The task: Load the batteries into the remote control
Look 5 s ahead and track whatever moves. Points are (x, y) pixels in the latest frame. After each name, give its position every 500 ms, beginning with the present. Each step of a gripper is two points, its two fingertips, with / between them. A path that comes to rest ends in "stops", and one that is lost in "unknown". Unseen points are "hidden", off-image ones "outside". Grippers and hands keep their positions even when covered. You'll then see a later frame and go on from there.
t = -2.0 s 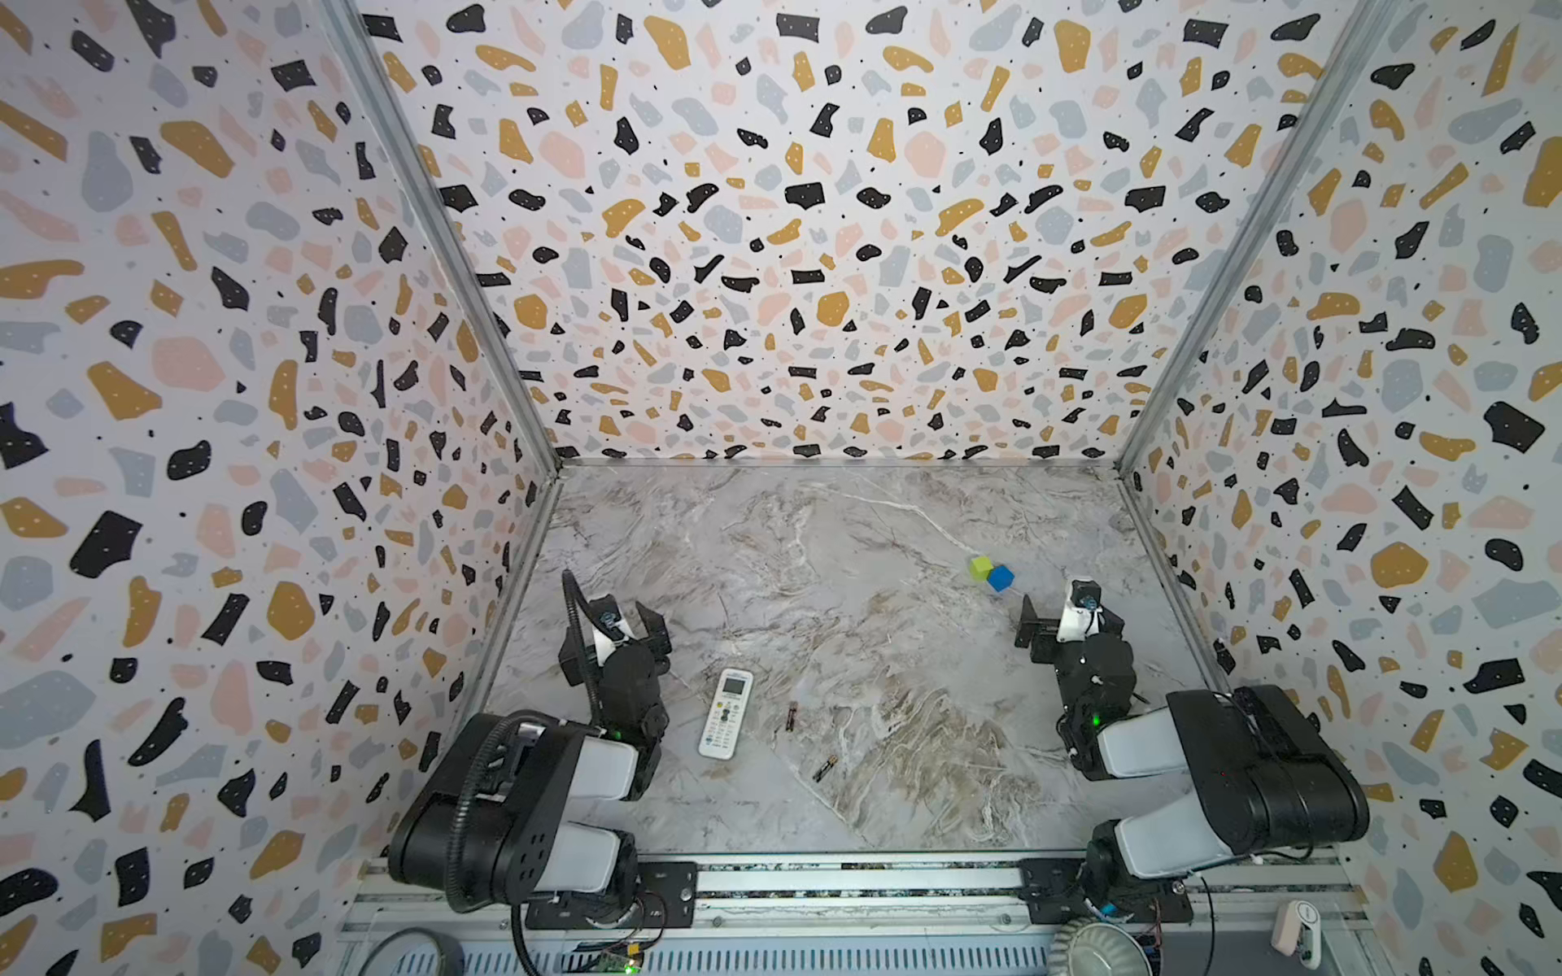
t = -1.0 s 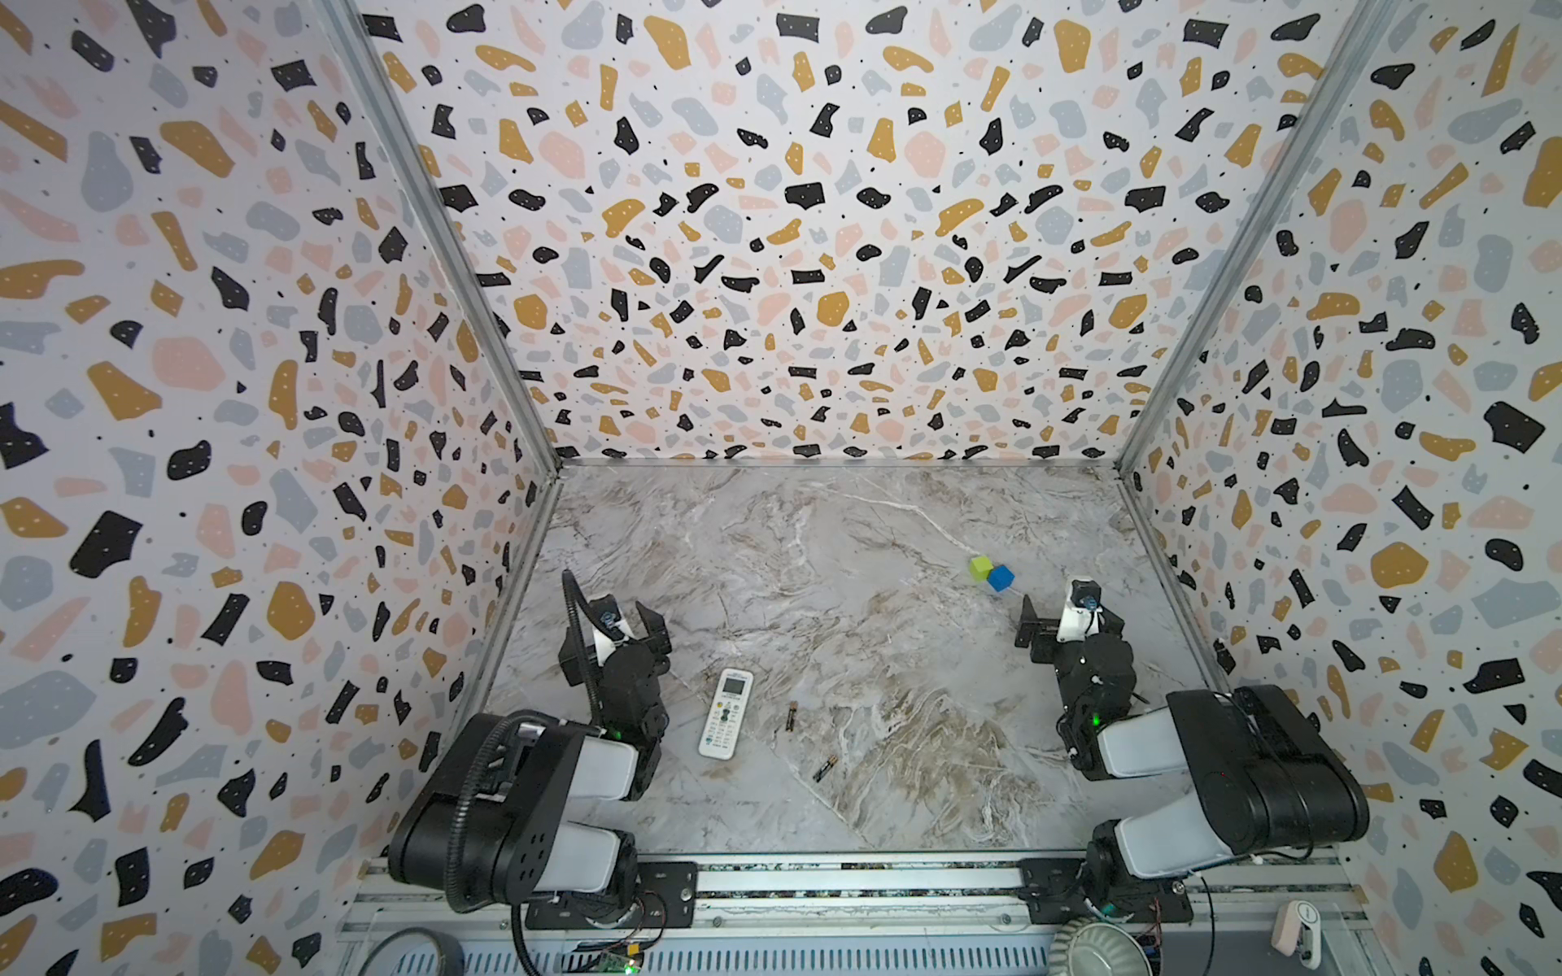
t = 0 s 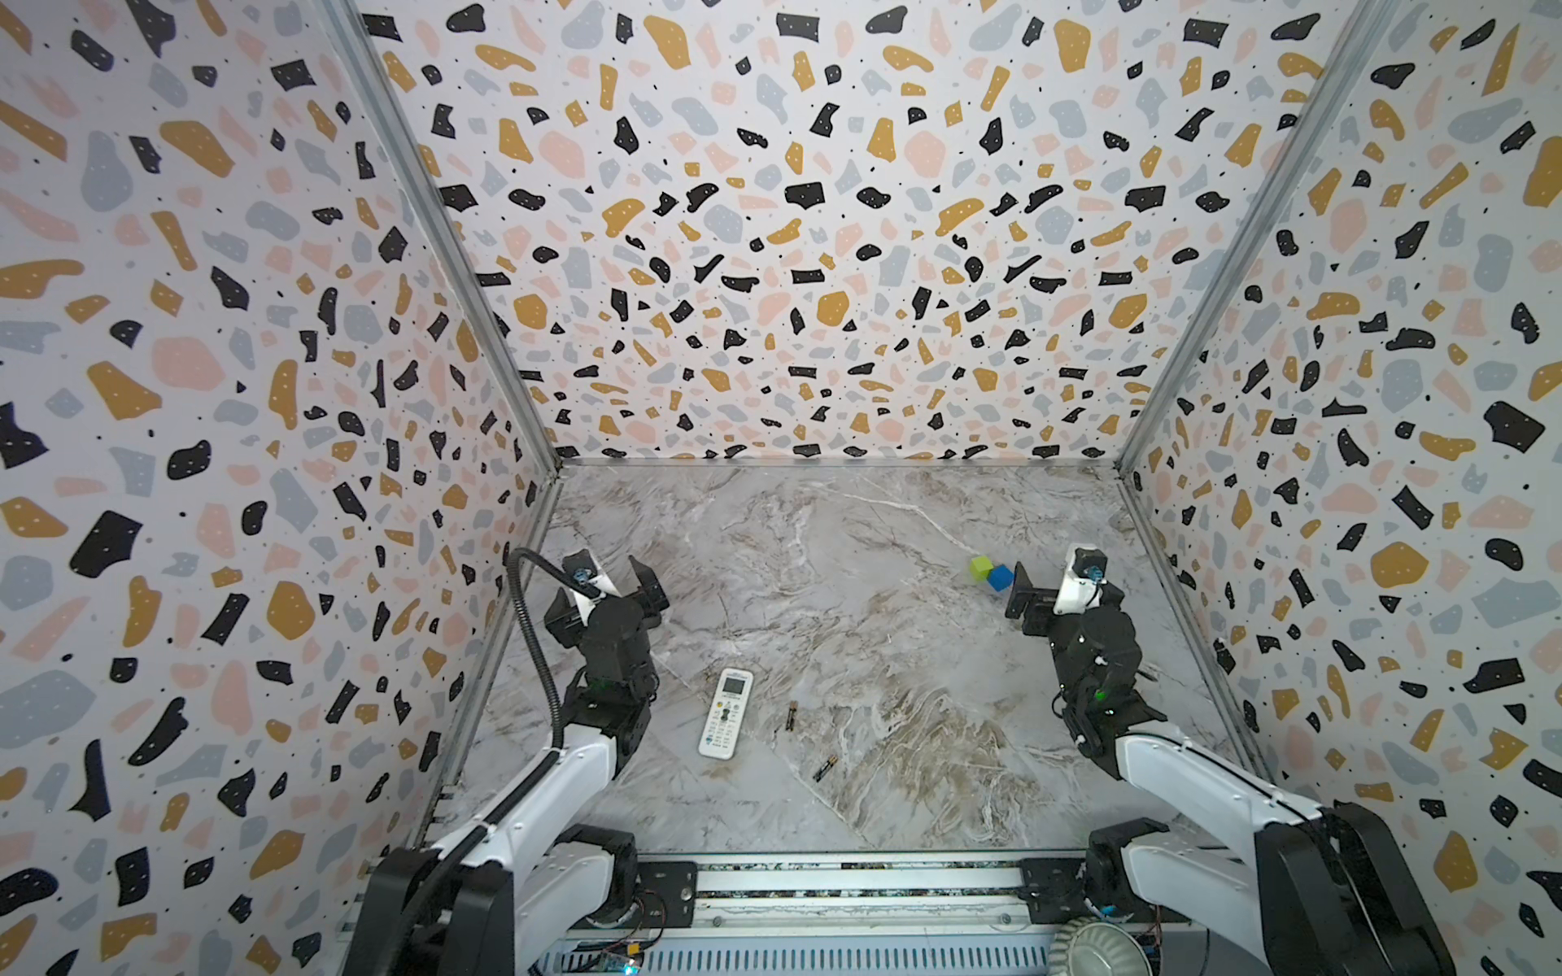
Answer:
white remote control: (725, 712) (725, 712) (725, 712) (725, 712) (728, 712) (730, 712) (739, 701) (770, 666) (807, 652) (841, 648) (859, 642)
robot's left gripper: (564, 590)/(629, 562) (655, 625)/(718, 615) (691, 676)/(752, 677) (701, 677)/(754, 681) (709, 682)/(750, 686) (719, 681)/(748, 684) (722, 670)/(751, 673) (761, 624)/(790, 627) (813, 606)/(833, 616) (855, 598)/(869, 611) (868, 594)/(880, 608)
robot's right gripper: (1021, 566)/(1086, 571) (916, 606)/(970, 586) (837, 699)/(873, 648) (831, 708)/(863, 655) (830, 712)/(861, 659) (831, 711)/(863, 659) (841, 692)/(878, 642) (859, 704)/(887, 658) (849, 690)/(856, 647) stops

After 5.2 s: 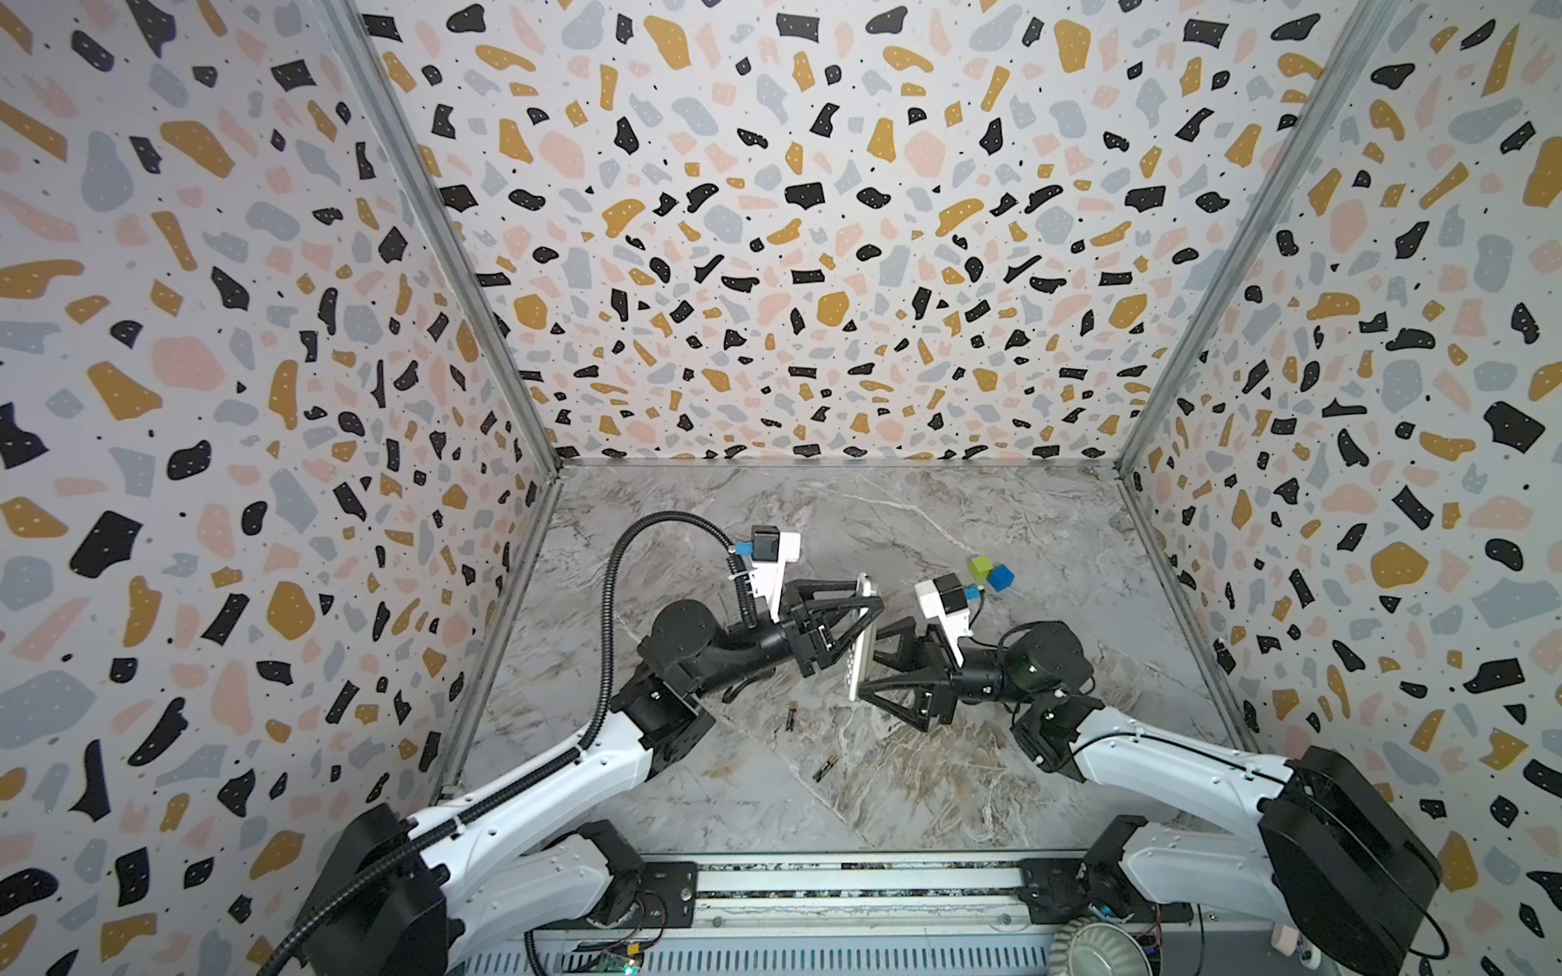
robot's left gripper: (868, 588)/(880, 602) (869, 583)/(881, 596) (869, 579)/(881, 593) (827, 570)/(863, 587) (814, 581)/(855, 594) (840, 602)/(870, 612) (852, 609)/(877, 616) (862, 612)/(879, 615) (863, 601)/(885, 606) stops
robot's right gripper: (860, 687)/(851, 645) (856, 680)/(847, 645) (855, 675)/(849, 651) (864, 674)/(862, 651) (869, 677)/(887, 659) stops

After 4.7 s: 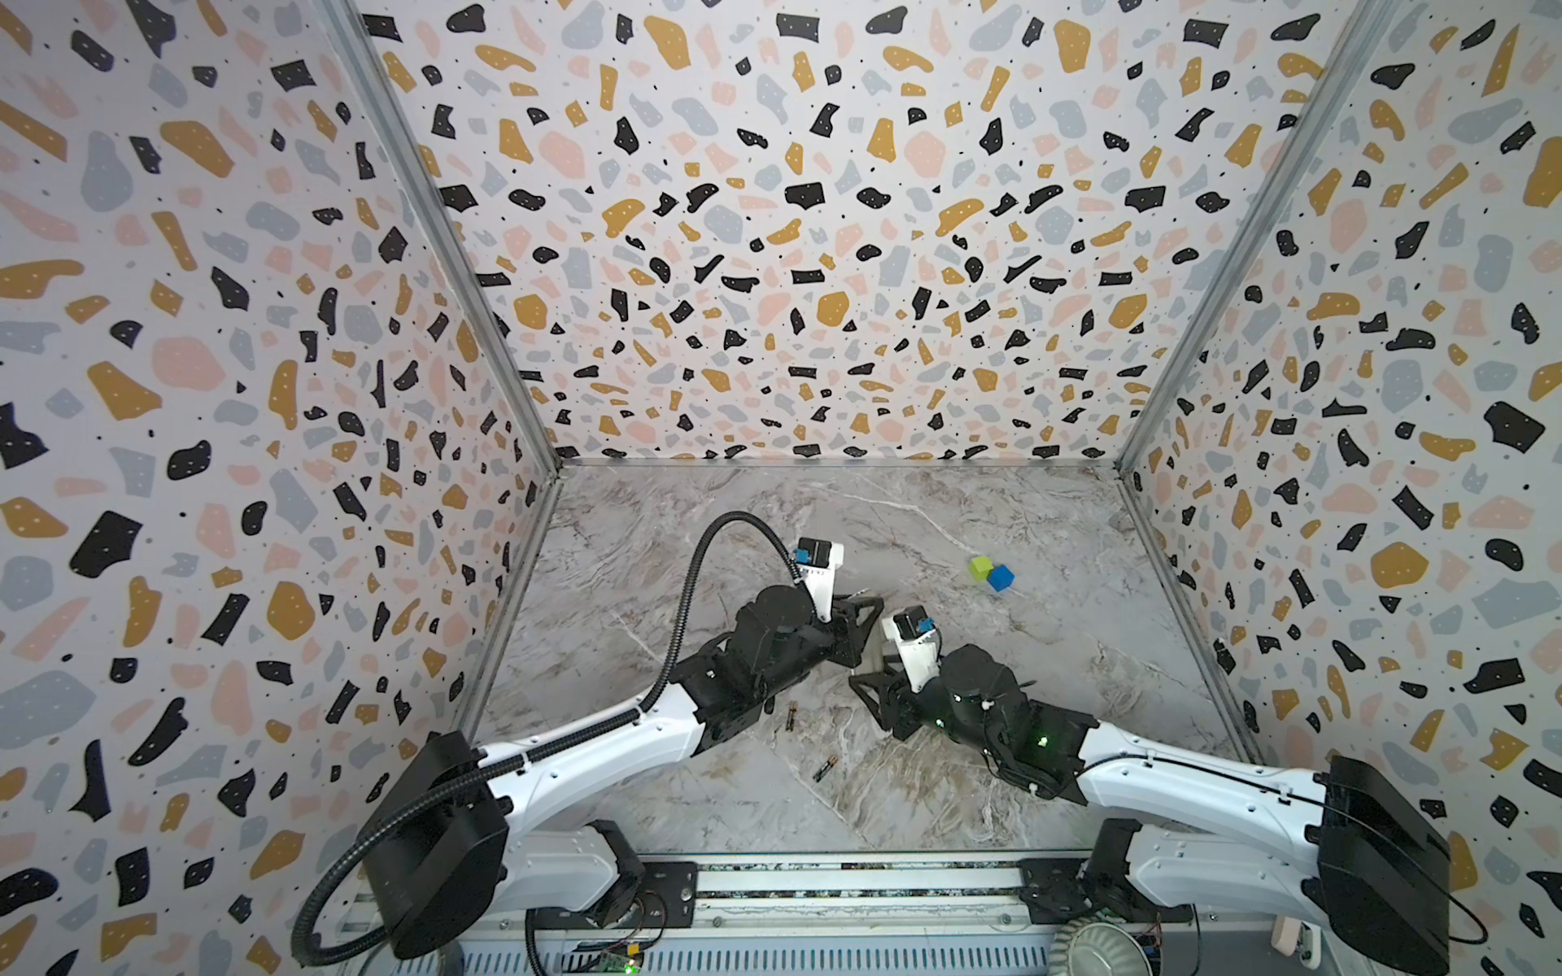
white remote control: (869, 654) (869, 654) (869, 654) (856, 665) (826, 683) (824, 691) stops
robot's left gripper: (869, 600)/(880, 603) (868, 601)/(881, 604) (870, 601)/(881, 604) (850, 610)/(861, 612) (832, 634)/(841, 636) (838, 647)/(846, 649) (838, 651)/(846, 653) stops
robot's right gripper: (851, 680)/(876, 663) (852, 680)/(876, 663) (851, 680)/(876, 663) (846, 698)/(883, 652) (852, 745)/(870, 686) (841, 751)/(849, 707) (837, 758)/(843, 715) (830, 763)/(835, 724) (833, 749)/(839, 713) stops

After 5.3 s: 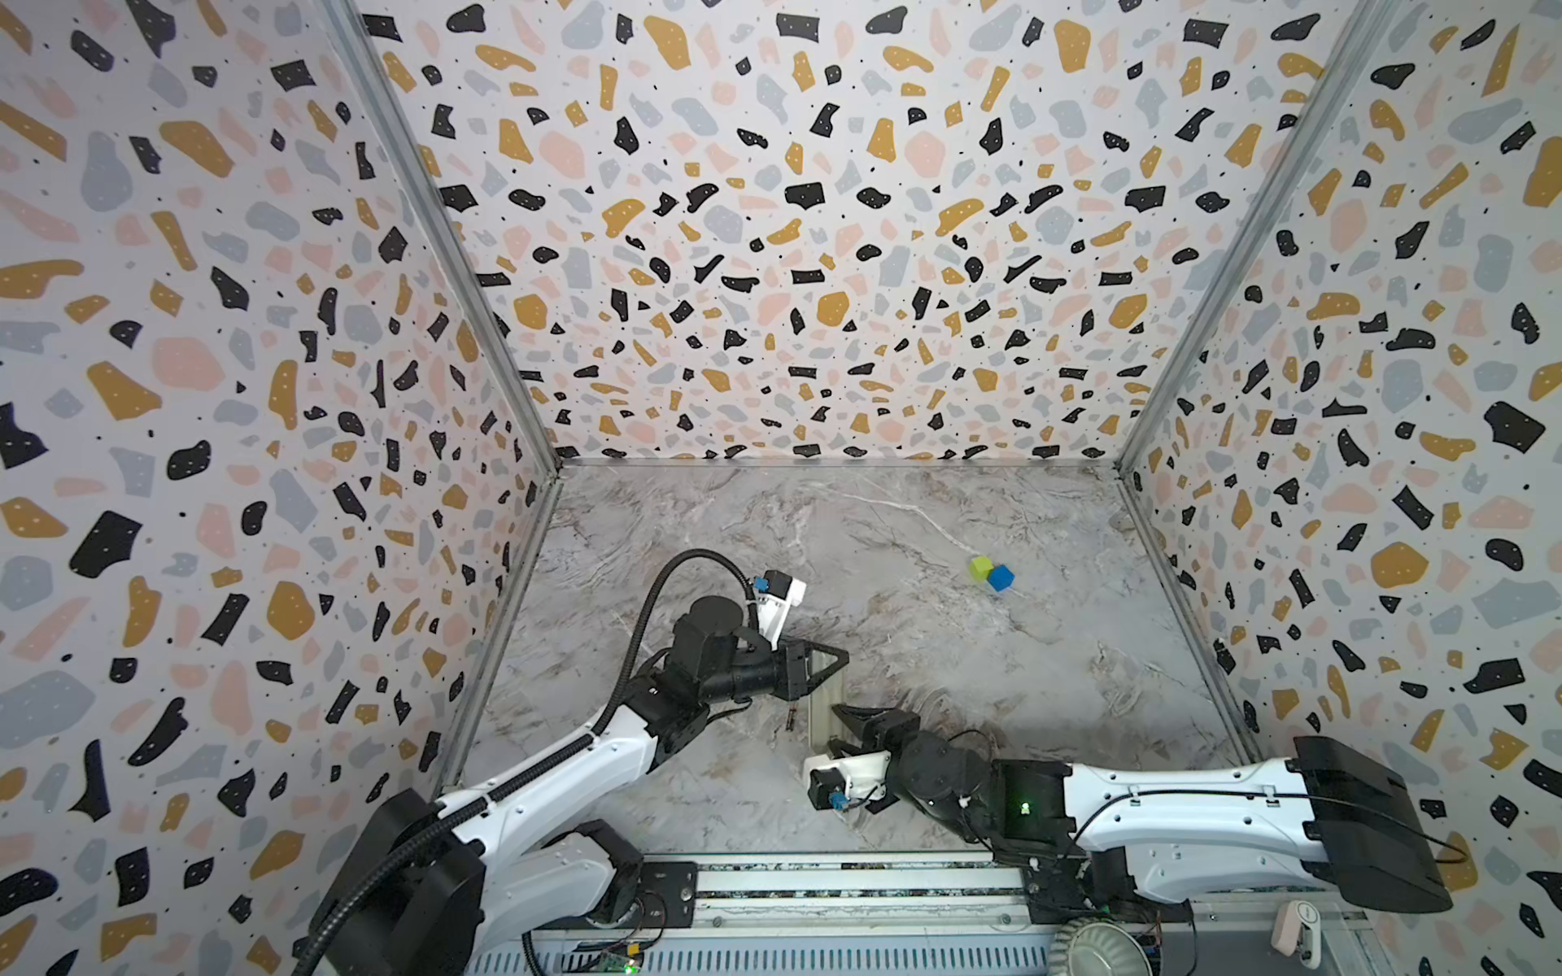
robot's left gripper: (840, 658)/(847, 660) (840, 653)/(846, 655) (837, 653)/(844, 654) (838, 654)/(845, 656) (839, 655)/(846, 656) (839, 654)/(845, 655) (836, 649)/(843, 650) (824, 635)/(832, 634) (828, 628)/(837, 628) (833, 634)/(843, 634) (839, 634)/(849, 634)
robot's right gripper: (832, 739)/(836, 706) (833, 732)/(838, 703) (836, 733)/(842, 704) (834, 736)/(843, 699) (836, 737)/(848, 691) (834, 738)/(849, 689) (831, 745)/(844, 693) (827, 712)/(859, 663) (837, 711)/(866, 679) (834, 717)/(860, 690) (836, 716)/(859, 695)

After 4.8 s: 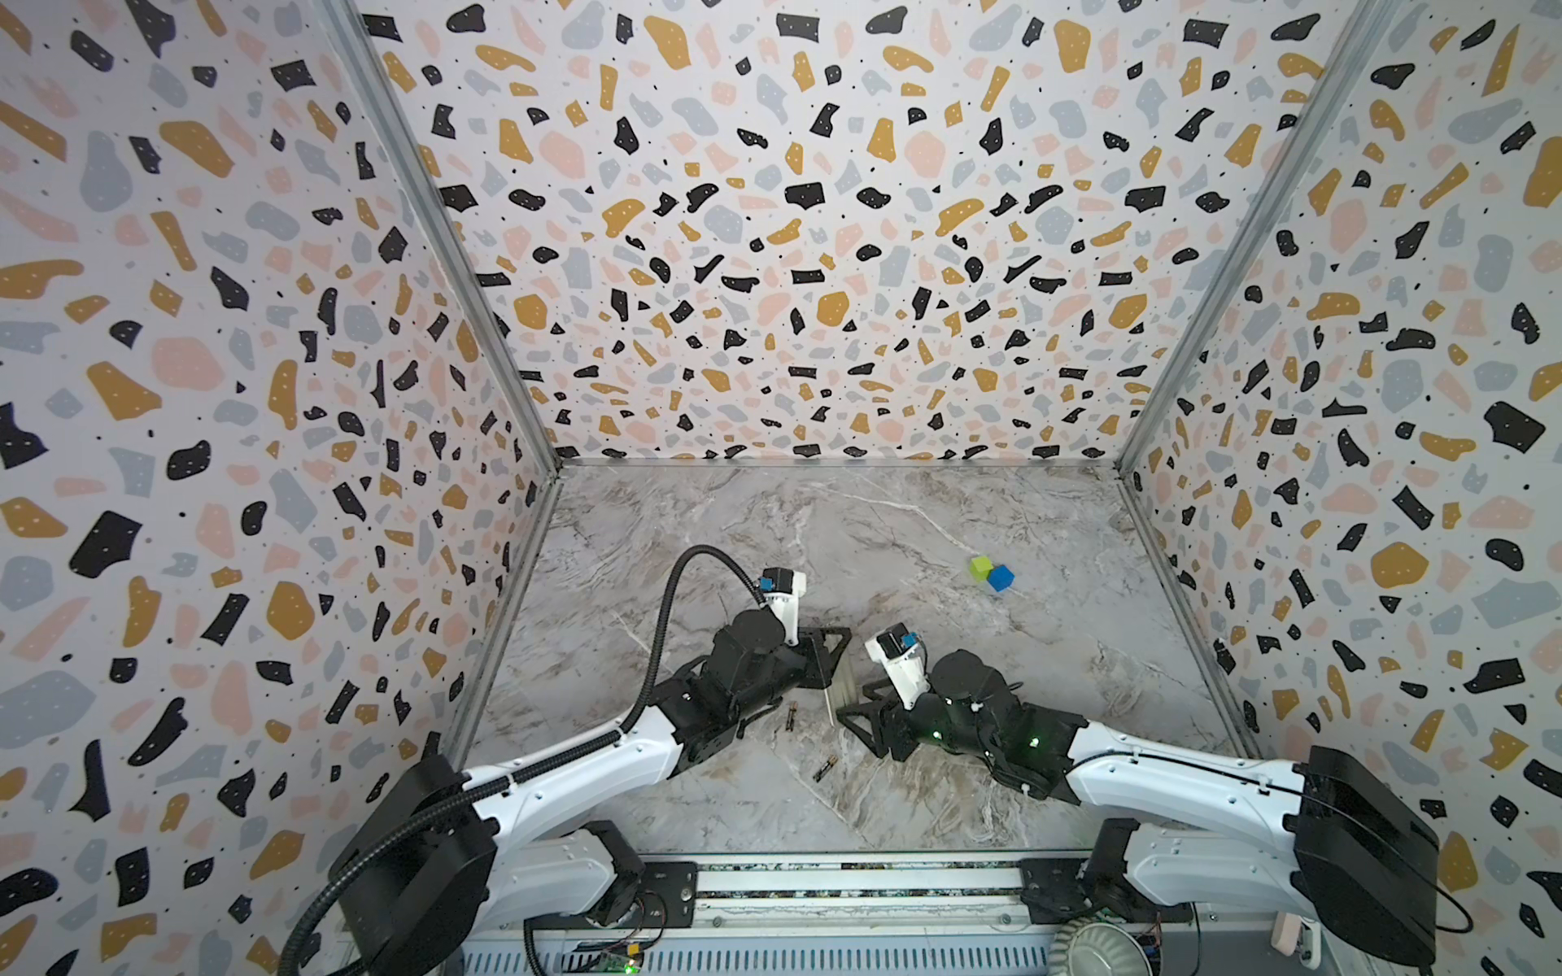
white remote control: (840, 678) (840, 678) (836, 678) (833, 678) (835, 678) (837, 678) (834, 674) (817, 667) (791, 670) (779, 682) (774, 685)
robot's left gripper: (837, 633)/(847, 633) (839, 635)/(849, 635) (839, 639)/(849, 639) (838, 640)/(848, 640) (840, 637)/(850, 637) (840, 636)/(850, 636) (835, 631)/(845, 630) (825, 623)/(835, 622) (783, 627)/(793, 626) (772, 639)/(782, 638) (767, 640)/(776, 640)
robot's right gripper: (838, 716)/(862, 693) (838, 715)/(857, 698) (840, 717)/(854, 704) (843, 716)/(854, 707) (847, 712)/(856, 704) (851, 713)/(860, 706) (854, 712)/(863, 705) (862, 714)/(872, 708) (888, 726)/(900, 720) (900, 728)/(912, 721) (895, 731)/(922, 717)

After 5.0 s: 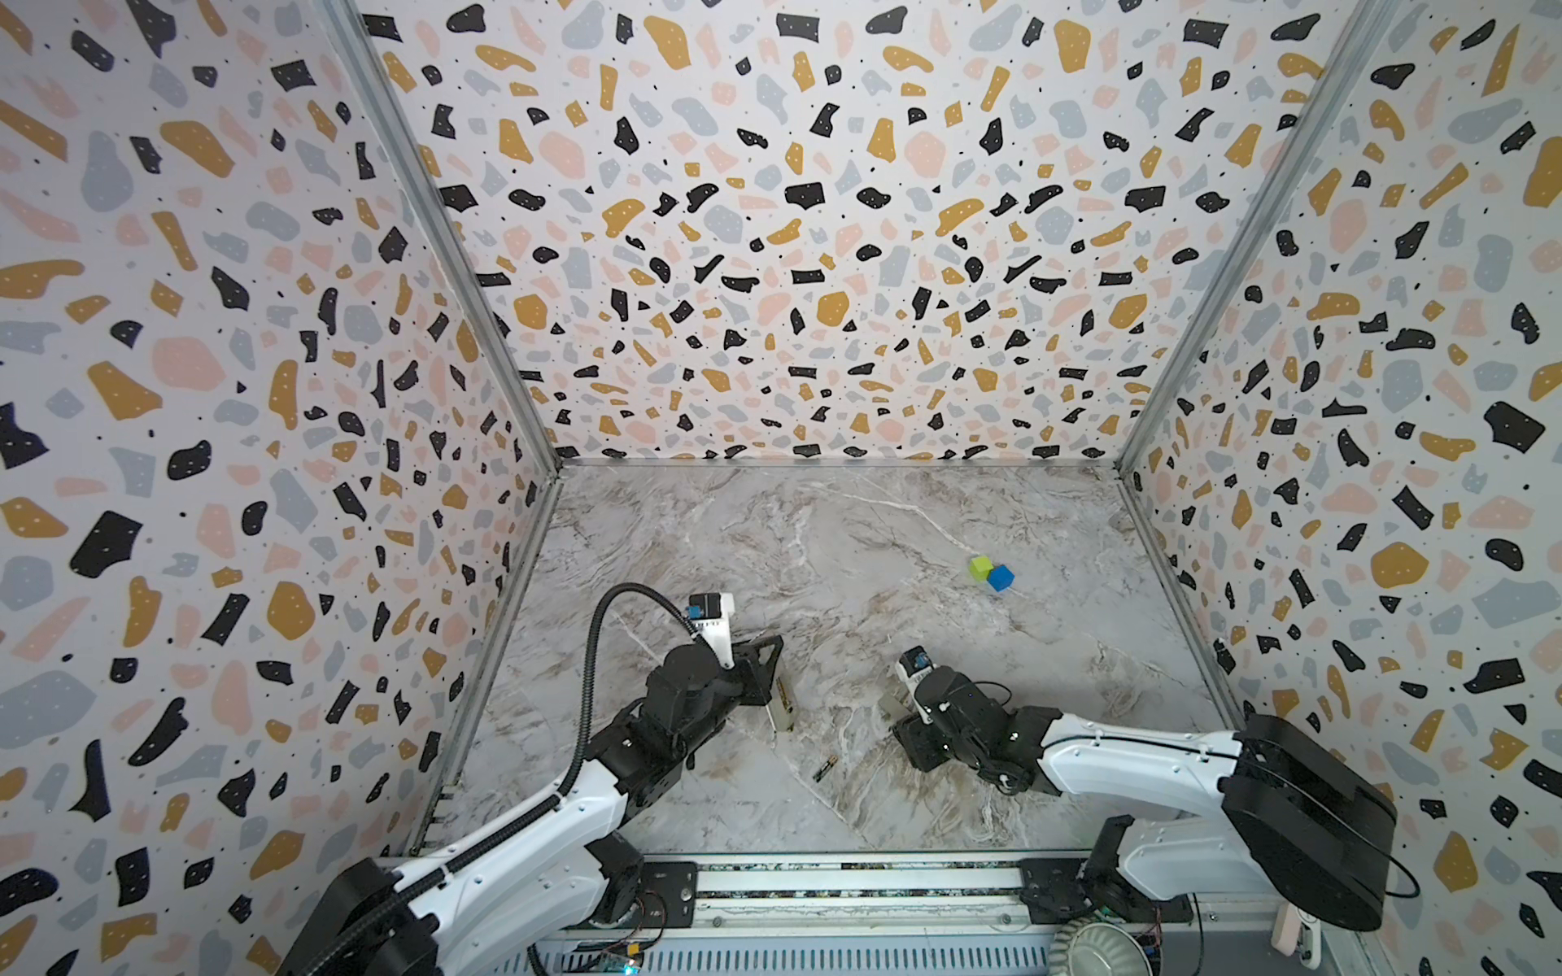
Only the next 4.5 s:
white remote control: (774, 686) (759, 682) (750, 693) (751, 710) (755, 725) (761, 737) (779, 739) (788, 739) (798, 747) (801, 747)
robot's left gripper: (767, 640)/(776, 640) (751, 638)/(761, 637) (744, 647)/(754, 646) (748, 664)/(757, 663) (750, 689)/(759, 689) (761, 695)/(770, 696) (777, 696)/(786, 696) (789, 697)/(798, 698) (798, 703)/(806, 704) (800, 705)/(808, 705)
robot's right gripper: (895, 731)/(923, 716) (869, 741)/(905, 716) (837, 786)/(868, 755) (826, 799)/(858, 768) (830, 806)/(860, 777) (837, 796)/(861, 774) (833, 789)/(853, 771) (828, 786)/(847, 770) (821, 778)/(838, 763) (818, 774)/(835, 759)

